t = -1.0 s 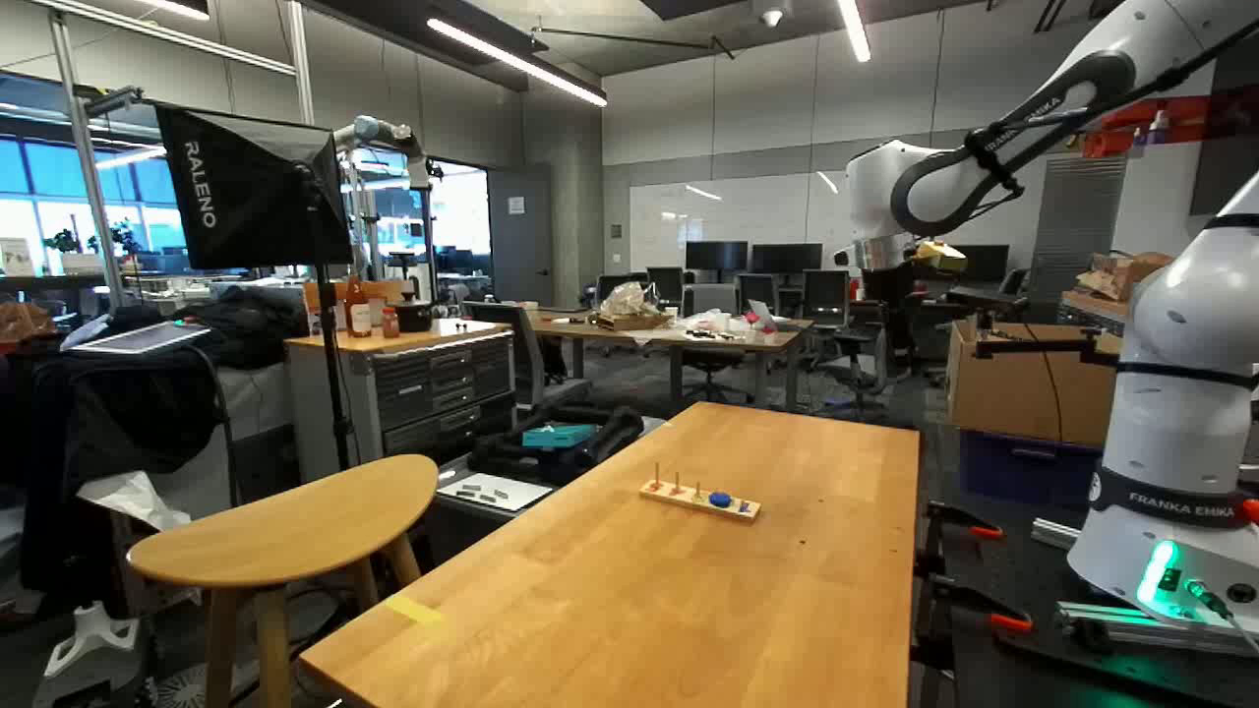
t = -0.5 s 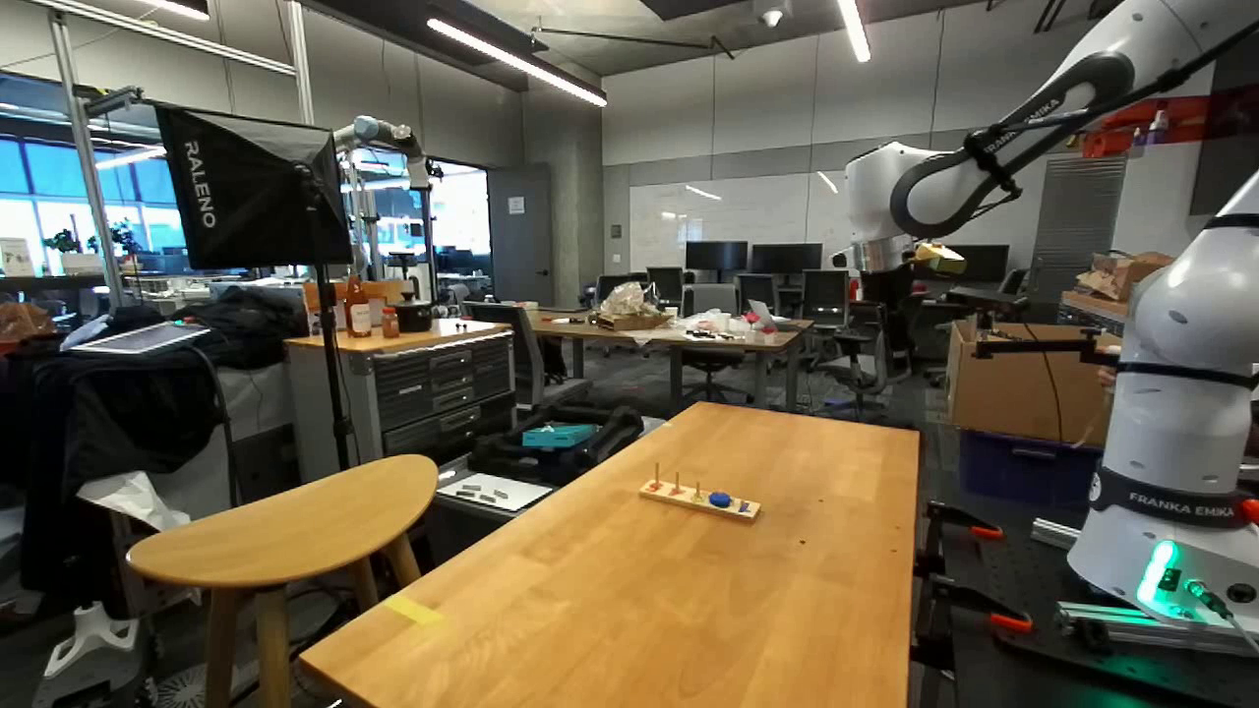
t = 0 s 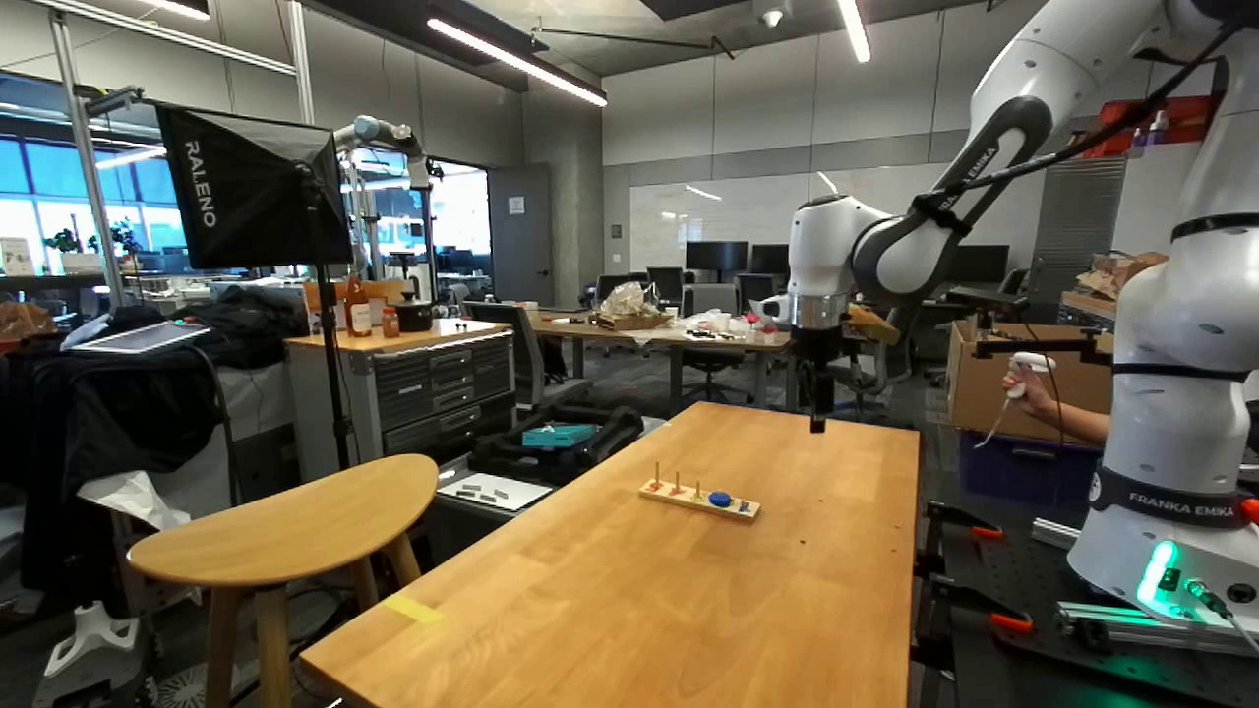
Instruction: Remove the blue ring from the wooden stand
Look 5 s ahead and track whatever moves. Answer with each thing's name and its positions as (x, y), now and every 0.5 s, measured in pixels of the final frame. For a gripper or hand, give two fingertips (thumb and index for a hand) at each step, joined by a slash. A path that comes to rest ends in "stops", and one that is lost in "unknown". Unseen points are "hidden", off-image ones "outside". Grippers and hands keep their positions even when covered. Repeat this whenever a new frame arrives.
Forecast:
blue ring: (720, 500) (720, 500) (720, 500) (718, 497) (711, 489) (704, 481) (712, 457) (733, 454) (753, 482) stops
human hand: (1021, 364)/(1003, 380) (1017, 373)/(1000, 388) (1014, 383)/(996, 397) (1015, 385)/(998, 398) (1026, 373)/(1010, 382) (1037, 360)/(1023, 367) (1035, 391)/(1019, 400) (1036, 395)/(1019, 407) (1058, 313)/(1043, 319) (1098, 273)/(1082, 281) outside
gripper: (804, 405)/(818, 430) (748, 462)/(751, 484) (719, 484)/(718, 507) (717, 490)/(714, 512) (713, 497)/(712, 509) (708, 491)/(707, 502) (698, 438)/(694, 446) (739, 457)/(736, 467) (736, 469)/(732, 488) (696, 411)/(699, 428) (753, 320)/(758, 329)

